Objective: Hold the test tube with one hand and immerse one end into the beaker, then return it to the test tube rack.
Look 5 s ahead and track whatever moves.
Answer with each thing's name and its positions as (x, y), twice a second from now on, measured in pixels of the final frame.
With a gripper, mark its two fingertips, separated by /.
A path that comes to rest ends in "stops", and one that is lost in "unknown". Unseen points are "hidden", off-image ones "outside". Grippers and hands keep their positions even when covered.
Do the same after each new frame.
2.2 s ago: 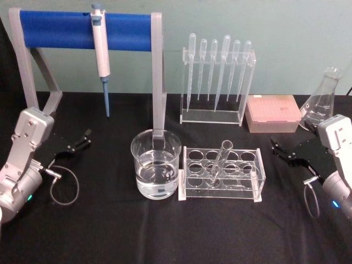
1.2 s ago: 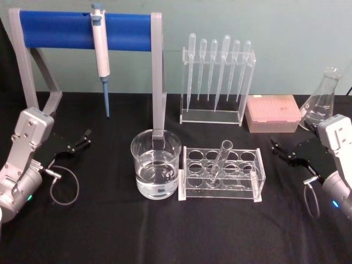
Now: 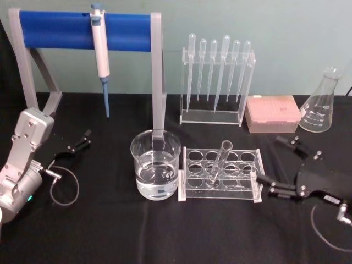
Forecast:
glass test tube: (220, 162) (220, 162) (220, 162) (220, 162) (222, 162) (224, 156) (227, 147) (230, 133) (234, 116) (234, 111) (234, 111)
robot's right gripper: (260, 178)/(277, 144) (226, 176)/(241, 142) (209, 169)/(224, 138) (210, 167)/(223, 139) (214, 159)/(220, 146) (219, 150)/(223, 143) (221, 137)/(225, 129) (224, 125)/(228, 117) (227, 100)/(231, 93) stops

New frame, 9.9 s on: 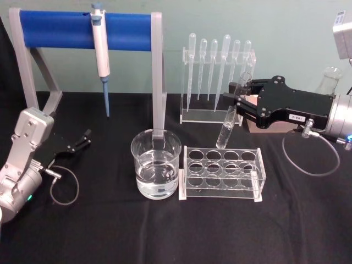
glass test tube: (234, 111) (221, 93) (179, 97) (172, 111) (164, 125) (163, 136) (159, 144) (159, 148) (159, 151) stops
robot's right gripper: (227, 100)/(231, 93) (213, 81)/(217, 73) (169, 88)/(173, 79) (153, 103)/(156, 95) (155, 116)/(158, 108) (154, 127)/(158, 120) (151, 136)/(154, 129) (150, 141)/(154, 133) (150, 145)/(154, 137) stops

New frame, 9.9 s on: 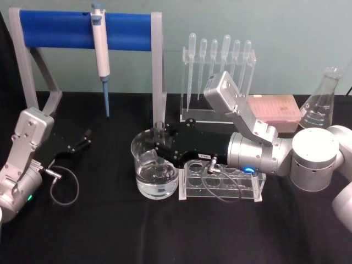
glass test tube: (159, 151) (159, 147) (161, 122) (179, 105) (207, 94) (223, 120) (227, 133) (225, 140) (222, 148) (221, 153) (221, 156)
robot's right gripper: (150, 144)/(154, 136) (150, 140)/(154, 133) (150, 117)/(154, 109) (162, 85)/(166, 76) (199, 86)/(203, 77) (216, 113)/(221, 105) (220, 126)/(224, 118) (217, 133)/(222, 125) (214, 141)/(218, 133) (213, 147)/(217, 140) (213, 151)/(217, 144)

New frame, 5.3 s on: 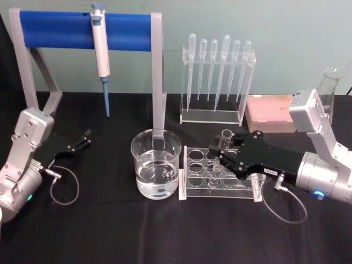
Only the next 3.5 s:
robot's right gripper: (213, 151)/(217, 144) (208, 157)/(219, 137) (205, 162)/(223, 131) (208, 138)/(231, 106) (262, 101)/(299, 86) (280, 121)/(317, 112) (275, 122)/(311, 113) (275, 122)/(312, 113)

